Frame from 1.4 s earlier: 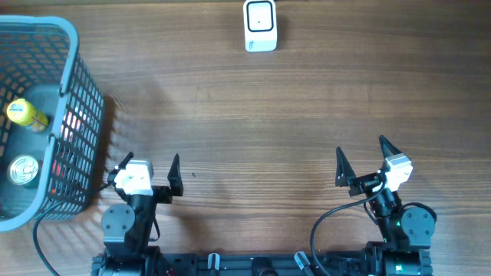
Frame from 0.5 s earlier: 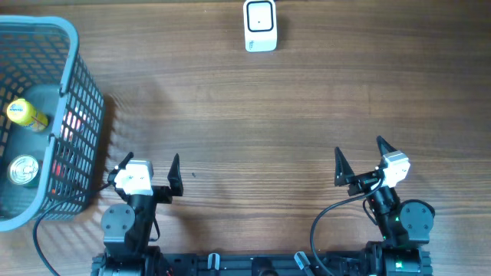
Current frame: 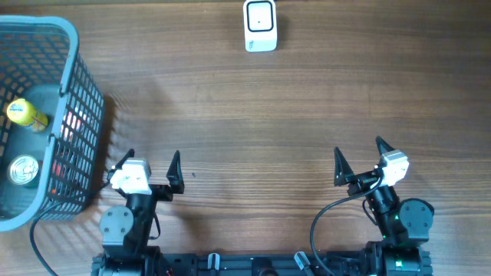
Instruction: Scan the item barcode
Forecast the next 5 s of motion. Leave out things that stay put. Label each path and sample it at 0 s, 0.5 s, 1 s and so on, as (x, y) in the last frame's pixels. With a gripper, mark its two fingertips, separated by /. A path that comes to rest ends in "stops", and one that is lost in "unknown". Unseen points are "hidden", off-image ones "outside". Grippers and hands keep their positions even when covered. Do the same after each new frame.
yellow bottle: (27, 115) (27, 115) (27, 115) (27, 115) (27, 115) (27, 115) (28, 113) (27, 113) (28, 75) (165, 72) (228, 82)
robot's left gripper: (135, 151)/(175, 152) (132, 132)/(172, 130) (126, 94)/(168, 89) outside outside/(7, 72) (2, 123)/(27, 92) (25, 123)/(38, 108) (22, 122)/(34, 107) outside (168, 30)/(192, 21) (225, 73)/(237, 72)

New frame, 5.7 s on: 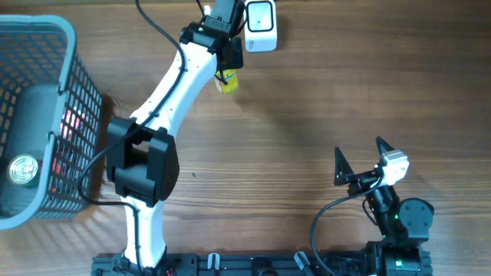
robot's left gripper: (215, 59)/(232, 57) (212, 76)/(232, 74) (198, 68)/(235, 63) outside (10, 179)/(7, 138) (35, 195)/(29, 159) (23, 193)/(20, 156) (25, 189)/(23, 153) (13, 177)/(10, 138) (29, 180)/(28, 144) (28, 175)/(28, 148)

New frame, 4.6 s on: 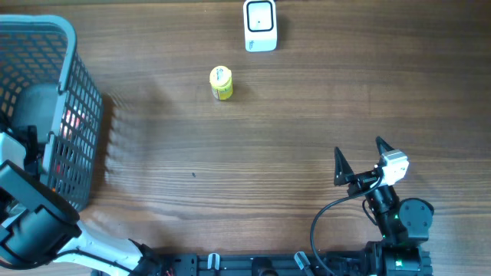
tin can with teal label: (28, 167) hidden hidden hidden hidden (48, 95) (119, 50) (204, 102) (225, 109) stops
robot's left gripper: (28, 179)/(26, 144) (28, 174)/(28, 150) (35, 182)/(34, 155) (36, 183)/(35, 157) (37, 172)/(36, 145) (14, 105)/(12, 71) (91, 51)/(102, 20) (161, 99)/(186, 76) (168, 105)/(197, 84) (108, 72)/(145, 38) outside

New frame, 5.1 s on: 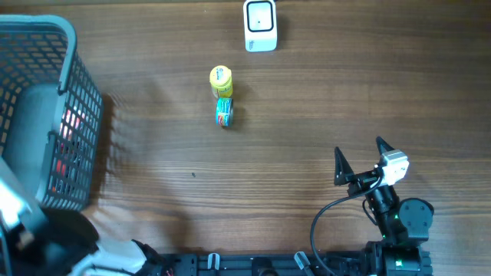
small red and white pack: (70, 124) (70, 125) (70, 125) (72, 127) (75, 130) hidden hidden (269, 98) (275, 116) stops
robot's left gripper: outside (35, 115)/(63, 88) (48, 122)/(78, 98) (60, 135)/(88, 112) (68, 128)/(84, 114) (11, 89)/(30, 69) (70, 35)/(93, 20) (255, 89)/(277, 92) (258, 107)/(288, 111) outside outside

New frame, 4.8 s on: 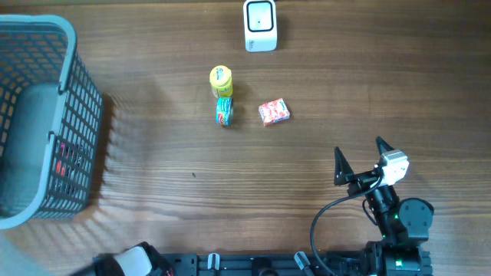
robot's left gripper: outside outside outside outside outside/(7, 108) (9, 163)/(51, 142) (37, 178)/(77, 165) (44, 167)/(70, 161) (44, 176)/(78, 156) (59, 184)/(76, 164) (56, 167)/(58, 164)

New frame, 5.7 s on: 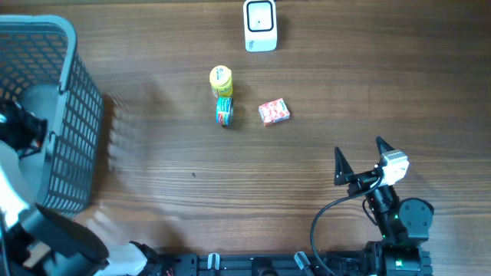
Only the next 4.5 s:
black and red packet: (36, 133) hidden (185, 8) (202, 11) (212, 5) hidden hidden hidden hidden (246, 41)
robot's left gripper: (29, 127)/(29, 127) outside outside (199, 4)/(200, 5) (206, 0)/(206, 0) outside (226, 1)/(226, 1) outside (240, 20)/(240, 20) (242, 46)/(242, 46)

